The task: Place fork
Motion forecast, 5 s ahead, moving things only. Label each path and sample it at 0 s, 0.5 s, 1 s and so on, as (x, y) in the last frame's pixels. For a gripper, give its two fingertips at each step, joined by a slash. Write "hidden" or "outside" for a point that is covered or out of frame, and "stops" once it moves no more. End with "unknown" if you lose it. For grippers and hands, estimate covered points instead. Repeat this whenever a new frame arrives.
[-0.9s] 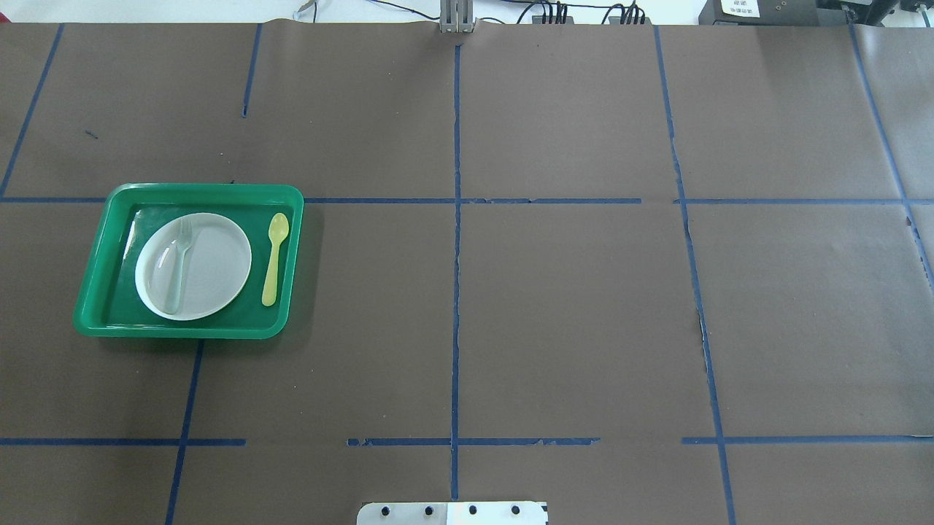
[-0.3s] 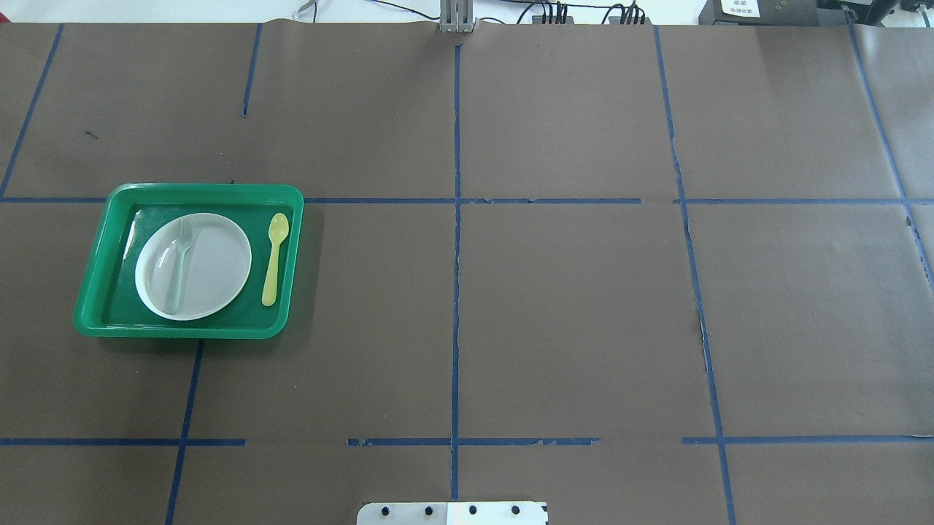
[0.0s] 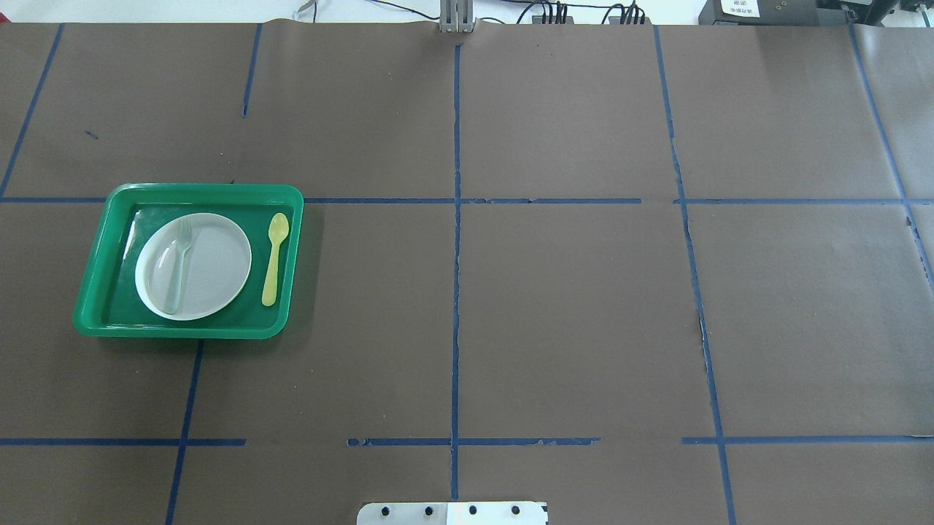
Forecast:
pale green plastic fork: (180, 264) (180, 264) (180, 264) (180, 264) (180, 264) (180, 264) (180, 264) (180, 262) (164, 251) (124, 244) (110, 254)
robot's left gripper: outside outside/(48, 185) (106, 219)/(160, 223) (145, 255)/(196, 257) (152, 269)/(203, 272) (153, 271)/(202, 274) (166, 274)/(195, 276) (179, 273)/(189, 274) (170, 263)/(180, 263) (113, 256)/(124, 256) (102, 264)/(112, 265)

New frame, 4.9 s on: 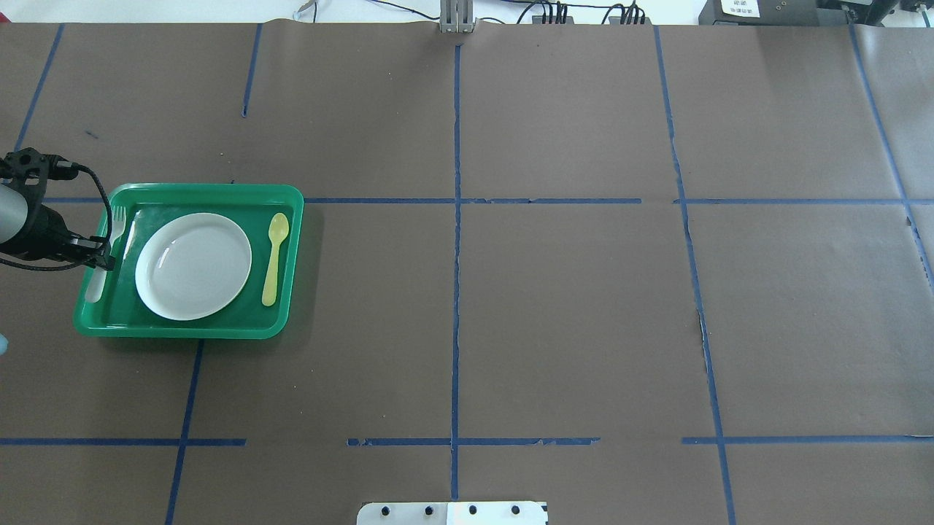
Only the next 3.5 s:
robot's left gripper: (102, 264)/(112, 264) (98, 264)/(118, 266) (53, 249)/(105, 252) outside outside outside stops

